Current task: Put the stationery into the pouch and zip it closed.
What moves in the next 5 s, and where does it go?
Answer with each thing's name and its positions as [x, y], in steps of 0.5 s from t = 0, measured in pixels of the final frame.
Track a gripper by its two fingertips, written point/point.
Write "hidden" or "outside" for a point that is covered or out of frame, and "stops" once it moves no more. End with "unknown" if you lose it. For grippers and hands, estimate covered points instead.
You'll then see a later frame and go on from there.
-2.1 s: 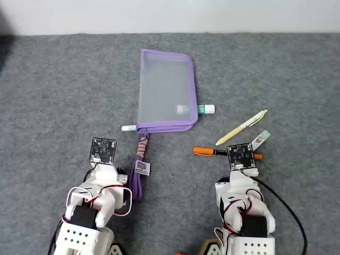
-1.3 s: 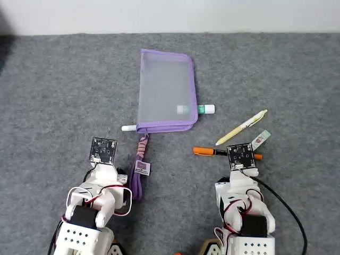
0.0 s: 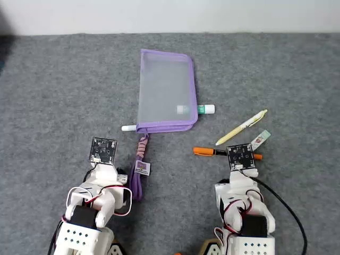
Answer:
purple mesh zipper pouch: [166, 91] [166, 91] [166, 91] [166, 91] [166, 91] [166, 91] [166, 91] [170, 93] [178, 92] stops
right gripper: [226, 181]/[232, 181] [221, 169]/[228, 168] [195, 156]/[204, 154] [166, 147]/[181, 143] [147, 144]/[163, 142] [142, 147]/[157, 144] [137, 149]/[152, 146] [146, 151]/[152, 149] [156, 146]/[162, 145] [158, 143]/[165, 142] [161, 137]/[168, 135]

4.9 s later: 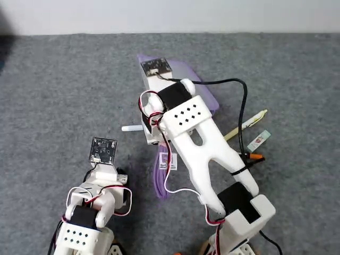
purple mesh zipper pouch: [178, 89] [174, 94] [173, 97] [173, 101] [174, 106] [176, 110] [179, 112] [190, 118] [202, 124] stops
left gripper: [112, 173]/[118, 173] [115, 171]/[121, 172] [99, 151]/[106, 150] [102, 127]/[138, 129] [106, 113]/[152, 115] [120, 126]/[164, 133] [126, 125]/[169, 133] [123, 129]/[165, 134] [120, 133]/[162, 136] [126, 134]/[169, 141] [135, 138]/[177, 150]
right gripper: [160, 139]/[167, 138] [165, 130]/[171, 127] [166, 124]/[172, 120] [166, 124]/[172, 120] [169, 133]/[175, 129] [174, 138]/[180, 133] [177, 139]/[183, 135] [182, 151]/[188, 146] [186, 162]/[192, 157] stops

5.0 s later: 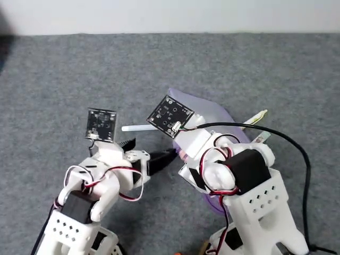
left gripper: [135, 138]/[177, 150] [141, 142]/[181, 157] [137, 136]/[176, 149] [137, 132]/[176, 150] [141, 138]/[179, 155] [134, 145]/[175, 158] [132, 148]/[173, 159] [135, 147]/[173, 157] [138, 145]/[173, 155] [142, 144]/[173, 155] [146, 143]/[175, 157]
right gripper: [186, 162]/[192, 157] [186, 163]/[192, 158] [187, 165]/[193, 161] [186, 169]/[191, 164] [184, 171]/[190, 166] [183, 169]/[189, 165] [182, 168]/[188, 163] [181, 165]/[187, 161] [181, 163]/[186, 159] [180, 164]/[186, 159] [180, 168]/[186, 163]

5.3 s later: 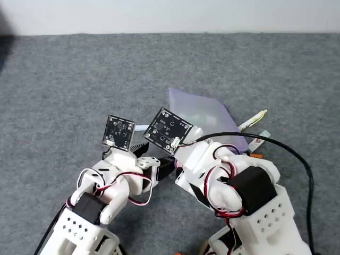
purple mesh zipper pouch: [205, 126] [205, 126] [219, 135] [210, 133] [200, 131] [189, 129] [170, 130] [151, 131] [139, 132] [128, 134] [118, 136]
left gripper: [149, 142]/[176, 159] [149, 142]/[175, 157] [152, 150]/[165, 158] [146, 145]/[156, 151] [140, 140]/[148, 143] [133, 138]/[139, 138] [119, 143]/[125, 143] [105, 148]/[111, 148] [94, 146]/[99, 145] [83, 145]/[88, 142] [74, 145]/[79, 142]
right gripper: [180, 170]/[186, 165] [180, 170]/[186, 165] [175, 173]/[181, 168] [181, 174]/[187, 169] [186, 175]/[193, 170] [191, 174]/[197, 169] [192, 168]/[199, 163] [194, 161]/[200, 157] [194, 159]/[204, 154] [195, 157]/[208, 151] [195, 151]/[208, 144]

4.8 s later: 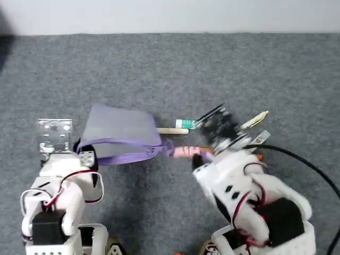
purple mesh zipper pouch: [121, 134] [114, 138] [108, 142] [105, 145] [105, 145] [104, 144] [104, 142] [104, 133] [105, 124] stops
green and white glue stick: [194, 125] [194, 125] [194, 125] [195, 123] [195, 117] [192, 108] [188, 94] [168, 116] [147, 136] [117, 112] [95, 103]
left gripper: [76, 143]/[81, 140] [71, 148]/[76, 145] [65, 152]/[71, 150] [62, 155]/[67, 153] [62, 155]/[67, 153] [62, 153]/[67, 152] [61, 150]/[67, 149] [65, 141]/[71, 141] [70, 133]/[76, 133] stops
right gripper: [195, 155]/[210, 149] [194, 146]/[206, 136] [194, 136]/[203, 123] [193, 128]/[200, 115] [192, 123]/[198, 112] [189, 113]/[195, 103] [185, 101]/[194, 91] [163, 125]/[176, 116] [141, 149]/[158, 139] [108, 120]/[125, 108] [87, 109]/[102, 98]

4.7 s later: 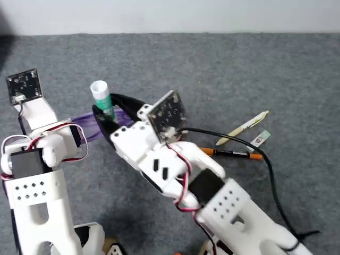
purple mesh zipper pouch: [105, 124] [106, 122] [106, 127] [106, 127] [106, 128] [106, 130] stops
green and white glue stick: [104, 101] [90, 104] [93, 120] [91, 128] [90, 133] [90, 135] stops
pastel white pen: [155, 131] [155, 131] [155, 131] [155, 131] hidden hidden hidden hidden hidden [195, 129] [194, 128]
left gripper: [70, 133]/[76, 133] [71, 133]/[76, 133] [72, 136]/[78, 136] [72, 136]/[78, 136] [72, 137]/[78, 137] [72, 140]/[78, 140] stops
right gripper: [95, 107]/[112, 96] [81, 109]/[96, 99] [86, 125]/[100, 114] [98, 128]/[109, 116] [118, 131]/[128, 118] [143, 133]/[154, 121] [162, 136]/[173, 125] [162, 140]/[172, 130] [176, 134]/[184, 127] [190, 127]/[195, 123] [188, 124]/[193, 120]

